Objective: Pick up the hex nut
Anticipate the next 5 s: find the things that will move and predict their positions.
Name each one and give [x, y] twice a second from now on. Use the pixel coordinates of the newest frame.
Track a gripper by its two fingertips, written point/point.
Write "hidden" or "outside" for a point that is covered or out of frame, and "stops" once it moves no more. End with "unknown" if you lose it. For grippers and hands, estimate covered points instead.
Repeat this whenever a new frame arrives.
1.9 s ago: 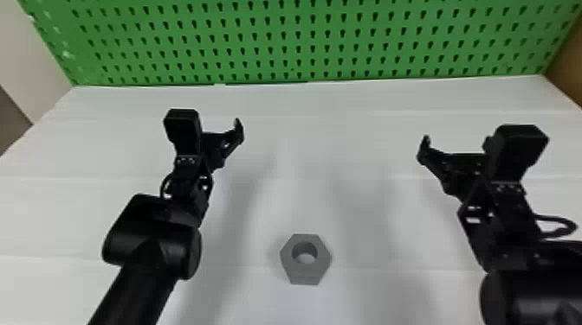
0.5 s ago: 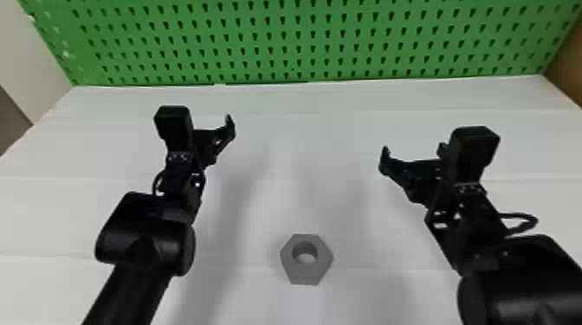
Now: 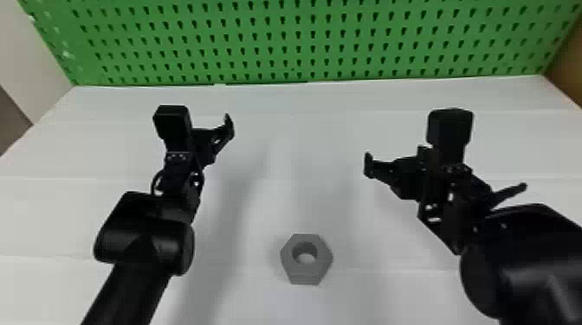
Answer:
robot's left gripper: [182, 115]/[229, 116] [179, 109]/[227, 111] [177, 105]/[225, 107] [174, 92]/[223, 95] [170, 73]/[220, 78] [172, 53]/[223, 63] [165, 30]/[218, 43] [160, 27]/[213, 40] stops
robot's right gripper: [367, 159]/[415, 153] [358, 177]/[404, 169] [353, 193]/[398, 184] [342, 208]/[385, 198] [328, 211]/[369, 201] [306, 215]/[345, 203] [290, 224]/[325, 210] [296, 241]/[327, 225] [298, 250]/[329, 234] stops

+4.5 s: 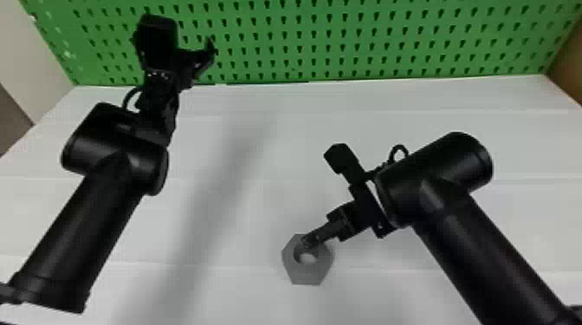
gray hex nut: [306, 259] [308, 256] [309, 253] [312, 247] [314, 239] [322, 219] [351, 183] [380, 145] [407, 120] [444, 120] [448, 124]
robot's left gripper: [155, 26]/[209, 38] [157, 26]/[211, 38] [156, 27]/[210, 39] [157, 29]/[211, 41] [158, 32]/[211, 44] [164, 40]/[216, 51] [169, 54]/[220, 64] [175, 73]/[224, 81] [181, 88]/[229, 94] [185, 98]/[232, 103] [184, 106]/[231, 109]
robot's right gripper: [300, 251]/[331, 235] [301, 251]/[331, 235] [305, 252]/[322, 242] [316, 246]/[323, 241] [316, 239]/[323, 235] [325, 212]/[332, 209] [352, 182]/[359, 180] [391, 142]/[399, 142] [422, 118]/[431, 119] [462, 120]/[472, 121] [487, 129]/[499, 130]

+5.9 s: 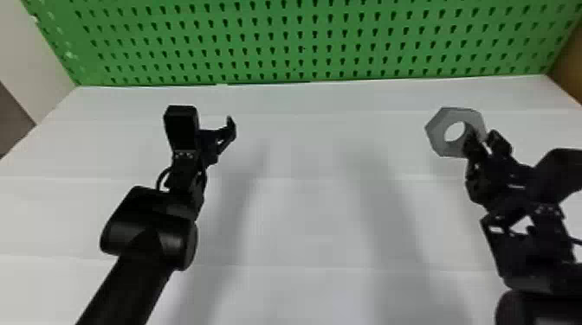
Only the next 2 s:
gray hex nut: [456, 133] [450, 130] [444, 129] [441, 130] [439, 130]
robot's right gripper: [478, 135]/[490, 136] [467, 127]/[479, 129] [463, 130]/[475, 132] [460, 132]/[472, 133] [458, 132]/[470, 133]

